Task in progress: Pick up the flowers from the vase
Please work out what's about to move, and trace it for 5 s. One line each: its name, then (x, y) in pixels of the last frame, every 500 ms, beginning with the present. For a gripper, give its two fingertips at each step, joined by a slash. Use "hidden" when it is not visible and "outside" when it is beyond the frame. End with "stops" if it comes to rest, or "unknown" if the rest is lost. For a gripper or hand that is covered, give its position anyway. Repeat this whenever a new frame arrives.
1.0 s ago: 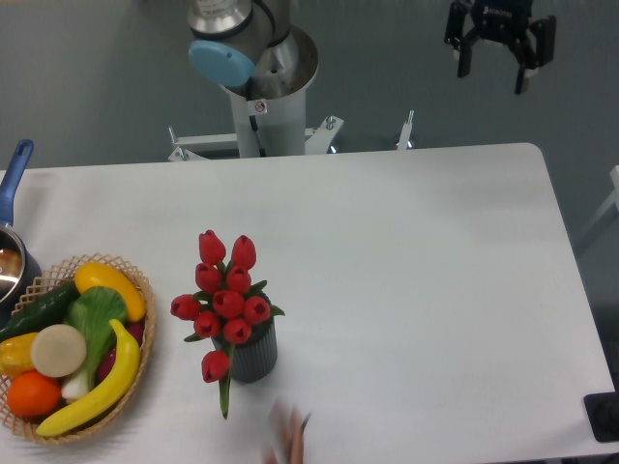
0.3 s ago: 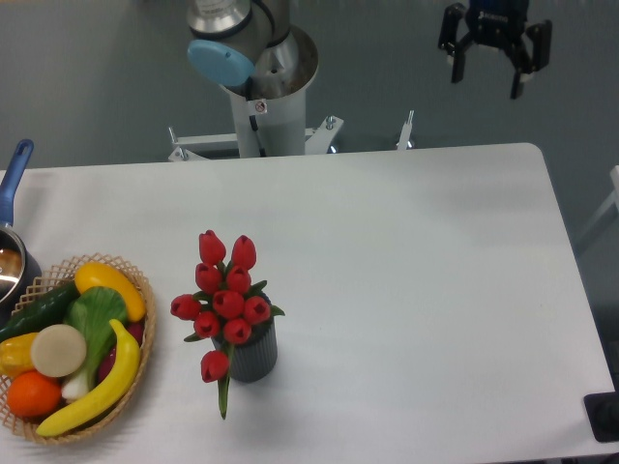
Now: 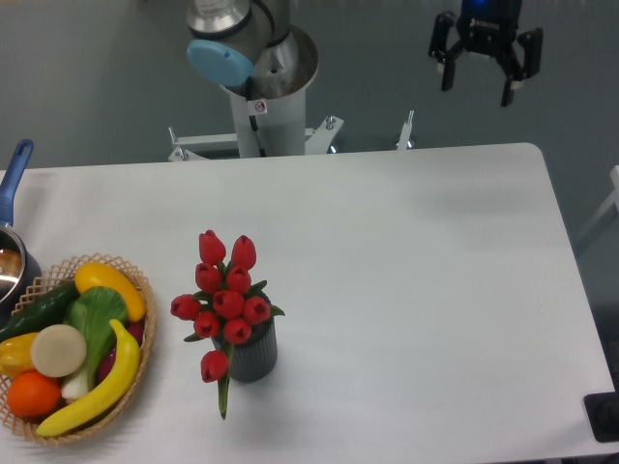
gripper: (501, 105)/(446, 91) (494, 130)/(431, 120) (478, 158)/(414, 148) (420, 211)/(360, 192) (356, 240)/(302, 212) (306, 264)/(262, 228) (291, 282)/(248, 241) (295, 294)/(252, 252) (296, 313)/(254, 269) (276, 321)/(237, 275) (262, 327)/(225, 280)

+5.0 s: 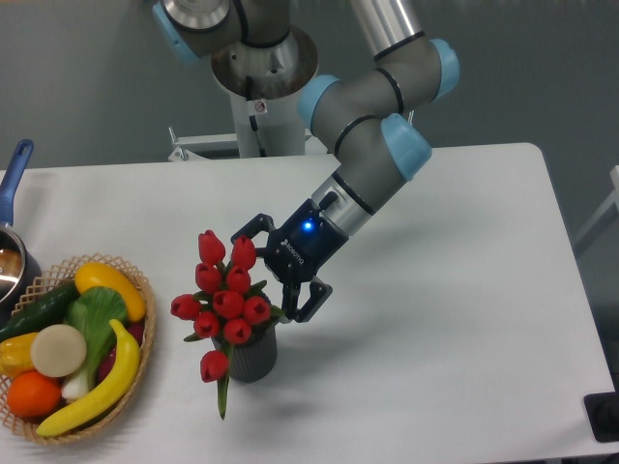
red tulip bouquet: (225, 305) (225, 305) (225, 306) (225, 308) (224, 308) (219, 300) (214, 282) (211, 262) (217, 245) (229, 231) (271, 219)
gripper: (262, 327)/(225, 280) (254, 333)/(218, 285) (246, 334)/(217, 294) (244, 332)/(222, 303) (244, 330)/(225, 304) (236, 321)/(215, 295) (231, 306)/(208, 279) (228, 291)/(203, 264) (240, 279)/(211, 251) (250, 266)/(219, 239) (279, 255)/(248, 231)

